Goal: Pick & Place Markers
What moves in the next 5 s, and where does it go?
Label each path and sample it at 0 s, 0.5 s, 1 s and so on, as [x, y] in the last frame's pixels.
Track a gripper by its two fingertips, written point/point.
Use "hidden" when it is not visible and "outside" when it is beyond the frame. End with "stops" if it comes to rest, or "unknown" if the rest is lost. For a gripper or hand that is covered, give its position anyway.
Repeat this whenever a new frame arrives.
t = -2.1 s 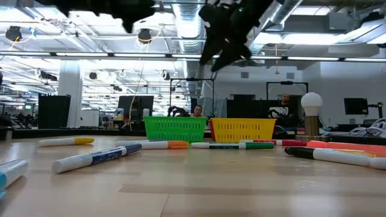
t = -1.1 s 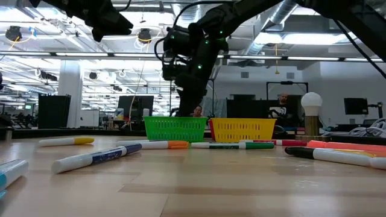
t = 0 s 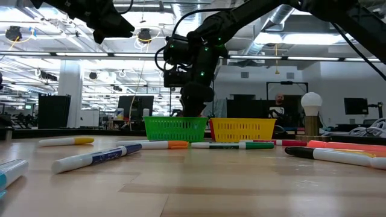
teal marker: hidden hidden hidden hidden hidden hidden hidden hidden hidden [174, 113] [173, 97]
robot's left gripper: [133, 36]/[134, 31] [133, 36]/[134, 31] [133, 36]/[134, 31] [132, 38]/[133, 33] [132, 45]/[133, 40] stops
robot's right gripper: [183, 130]/[182, 129] [190, 139]/[189, 138] [186, 135]/[186, 134] [181, 122]/[181, 122] [181, 124]/[181, 124] [186, 142]/[186, 141] [187, 144]/[187, 144] [182, 135]/[183, 135] [189, 134]/[189, 134] [184, 128]/[185, 128] [176, 95]/[176, 95]

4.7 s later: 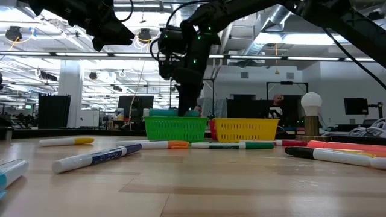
teal marker: [174, 113] [172, 87] hidden hidden hidden hidden hidden hidden hidden hidden hidden
robot's left gripper: [133, 43]/[134, 38] [133, 43]/[134, 38] [133, 44]/[134, 38] [128, 51]/[129, 46] [107, 74]/[107, 66] [112, 80]/[112, 68] [131, 26]/[130, 8] outside outside outside outside
robot's right gripper: [180, 117]/[181, 117] [177, 91]/[177, 91] [185, 104]/[187, 104] [189, 105]/[192, 105] [199, 69]/[201, 73] [220, 43]/[220, 50] [249, 8]/[242, 18] outside outside outside outside

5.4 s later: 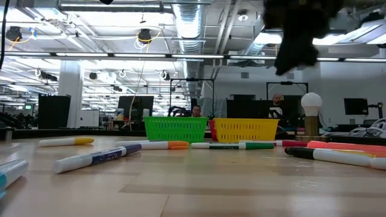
coral red highlighter: [352, 148] [352, 148] [352, 148] [352, 148] [352, 148] [352, 148] [352, 148] [352, 148] [351, 144] [320, 109] [249, 60]
robot's left gripper: outside outside outside outside [85, 16]/outside [99, 21]/[92, 3] [99, 20]/[93, 1] [99, 19]/[92, 1] [99, 20]/[92, 2] [99, 20]/[92, 2] [106, 10]/outside
robot's right gripper: [277, 68]/[279, 75] [275, 10]/[274, 29] outside [226, 16]/[234, 33] [312, 94]/[322, 99] [328, 130]/[341, 130] [316, 151]/[329, 148] [319, 163]/[327, 162] [318, 148]/[324, 147] [295, 119]/[300, 119] [214, 50]/[218, 51]

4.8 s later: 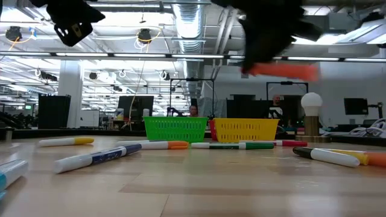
coral red highlighter: [281, 71] [202, 43] [198, 55] [190, 57] [165, 20] [161, 6] [159, 4] [157, 5] [156, 6] [155, 18] [156, 55]
robot's left gripper: [103, 18]/[97, 1] [114, 8]/outside [135, 36]/[135, 28] [145, 43]/[148, 38] [156, 25]/[158, 19] [158, 18]/[159, 11] [160, 6]/outside [161, 5]/outside [162, 3]/outside [160, 14]/[161, 10] [164, 75]/[166, 74]
robot's right gripper: [246, 74]/[251, 75] [182, 40]/[186, 41] [178, 55]/[180, 56] [175, 52]/[177, 53] [153, 1]/[154, 4] outside outside outside outside outside [200, 4]/[204, 13]

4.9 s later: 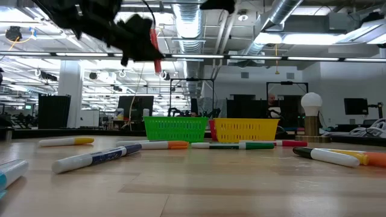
coral red highlighter: [155, 51] [159, 70] [163, 88] [165, 103] [165, 113] [164, 122] stops
robot's left gripper: [162, 61]/[164, 59] [174, 94]/[176, 93] [171, 94]/[174, 94] [170, 94]/[175, 93] [180, 76]/[185, 73] [185, 70]/[188, 67] [132, 82]/[137, 81] [138, 105]/[142, 102] [145, 108]/[151, 107] [155, 113]/[161, 111] [156, 113]/[162, 111]
robot's right gripper: outside/[199, 8] [204, 22]/[208, 29] [202, 29]/[205, 35] [202, 28]/[205, 34] [202, 28]/[205, 34] [203, 28]/[206, 34] stops

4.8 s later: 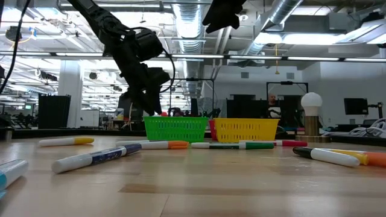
robot's left gripper: [154, 115]/[159, 114] [152, 113]/[157, 113] [154, 112]/[159, 112] [150, 115]/[156, 114] [157, 124]/[163, 124] [175, 107]/[181, 105] [175, 105]/[180, 104] [144, 55]/[147, 49] [118, 24]/[115, 9] [95, 20]/outside [88, 17]/outside
robot's right gripper: [203, 25]/[206, 32] [204, 26]/[207, 33] [203, 25]/[206, 32] [203, 25]/[205, 32] [202, 25]/[205, 32] [202, 25]/[205, 32] [203, 25]/[205, 32] [204, 24]/[207, 31] [206, 10]/[210, 20] [219, 25]/[229, 39] [241, 44]/[254, 60]

